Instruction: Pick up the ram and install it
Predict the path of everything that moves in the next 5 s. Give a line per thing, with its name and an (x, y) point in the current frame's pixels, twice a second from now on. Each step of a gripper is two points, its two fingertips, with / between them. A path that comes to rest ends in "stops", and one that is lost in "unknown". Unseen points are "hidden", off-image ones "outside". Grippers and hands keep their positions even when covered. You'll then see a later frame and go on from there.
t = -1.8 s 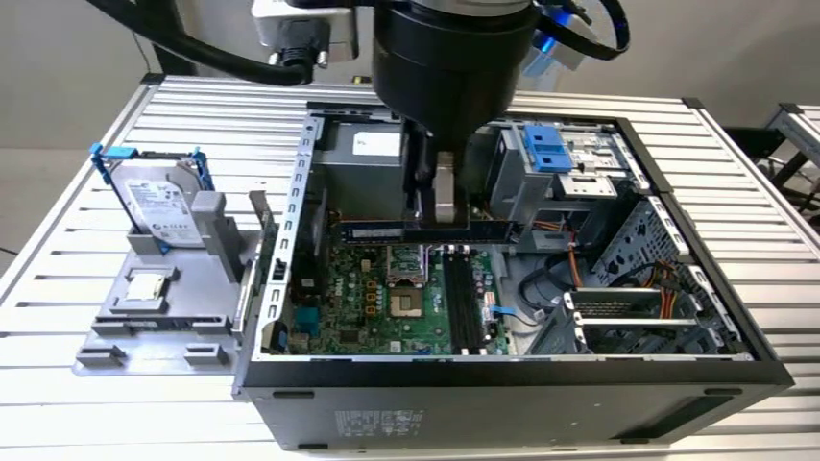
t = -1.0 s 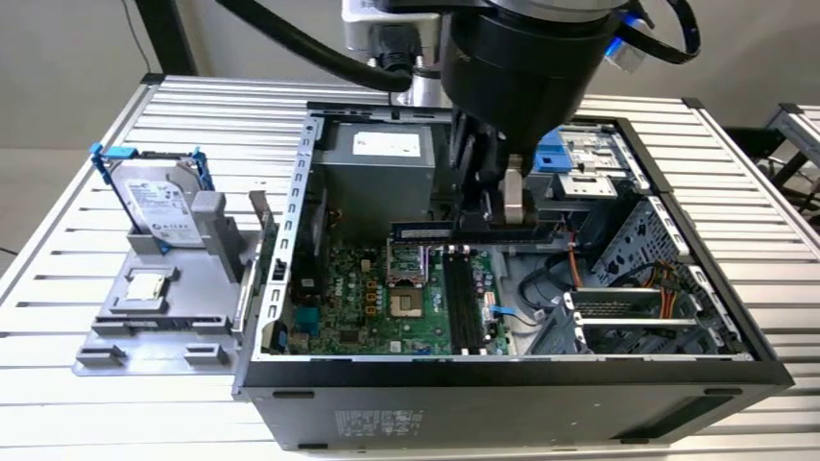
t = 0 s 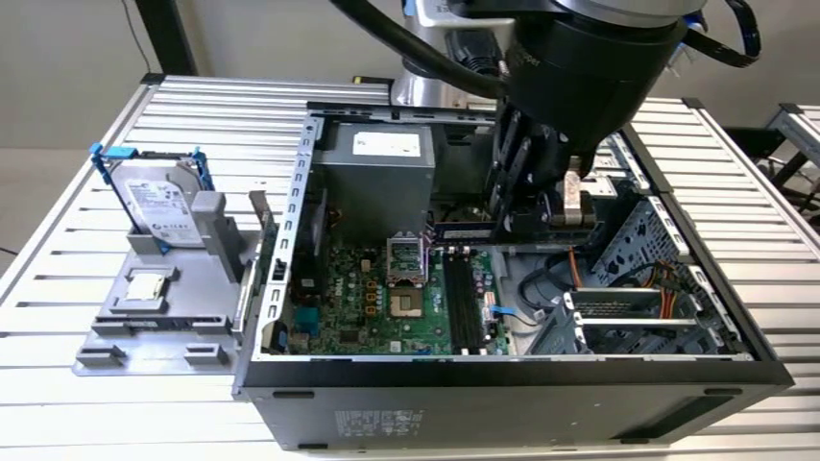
RAM stick: (515, 234) (512, 226) (509, 215) (508, 210) (507, 207) (507, 205) (506, 197) (503, 188) (500, 180) (497, 172) (496, 168)
gripper: (502, 235)/(502, 235) (501, 228)/(501, 228) (497, 213)/(497, 213) (496, 210)/(496, 210) (496, 209)/(496, 209) (495, 207)/(495, 207) (493, 197)/(493, 197) (490, 187)/(490, 187) (487, 179)/(487, 179) (486, 173)/(486, 173) (485, 168)/(485, 168)

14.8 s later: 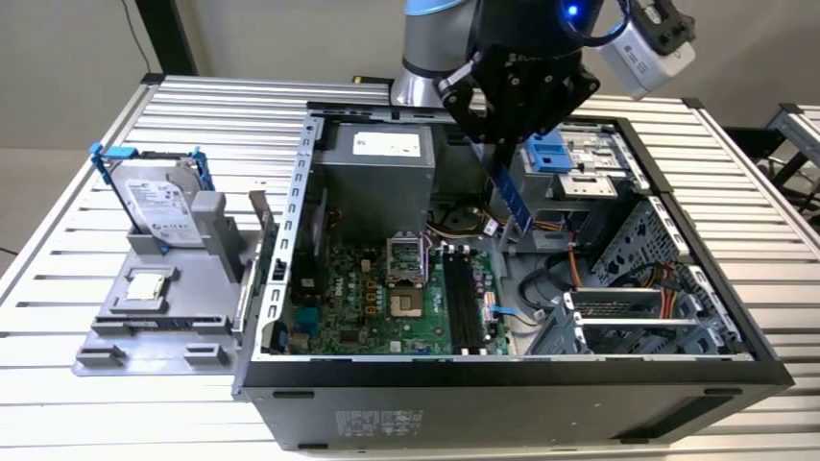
RAM stick: (501, 179) (499, 180) (498, 181) (496, 186) (495, 192) (495, 198) (495, 207) (495, 216) (495, 224) (495, 232) (495, 238)
gripper: (495, 170)/(495, 170) (495, 171)/(495, 171) (495, 172)/(495, 172) (494, 175)/(494, 175) (492, 181)/(492, 181) (493, 188)/(493, 188) (491, 195)/(491, 195) (493, 202)/(493, 202) (494, 208)/(494, 208) (493, 213)/(493, 213) (493, 217)/(493, 217)

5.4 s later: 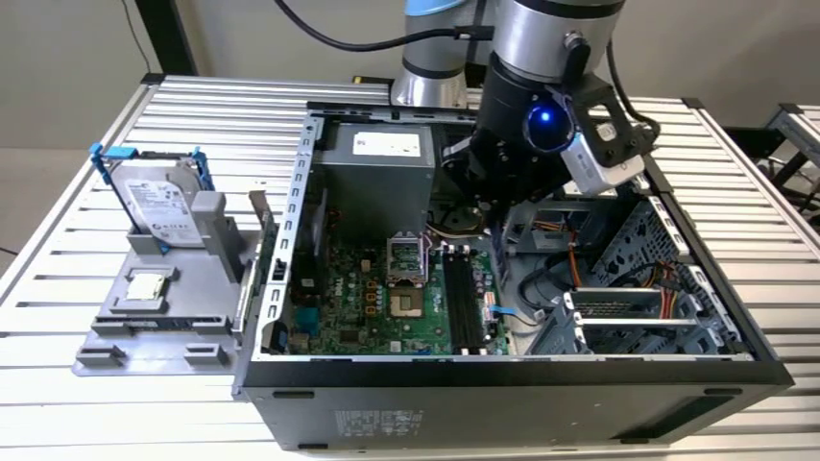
RAM stick: (495, 242) (494, 249) (492, 255) (489, 260) (488, 265) (487, 269) (486, 274) (485, 279) (484, 283) (483, 287) (482, 291)
gripper: (493, 223)/(493, 223) (491, 229)/(491, 229) (489, 235)/(489, 235) (487, 240)/(487, 240) (485, 245)/(485, 245) (484, 250)/(484, 250) (483, 255)/(483, 255) (483, 260)/(483, 260) (482, 264)/(482, 264) (481, 269)/(481, 269) (480, 273)/(480, 273)

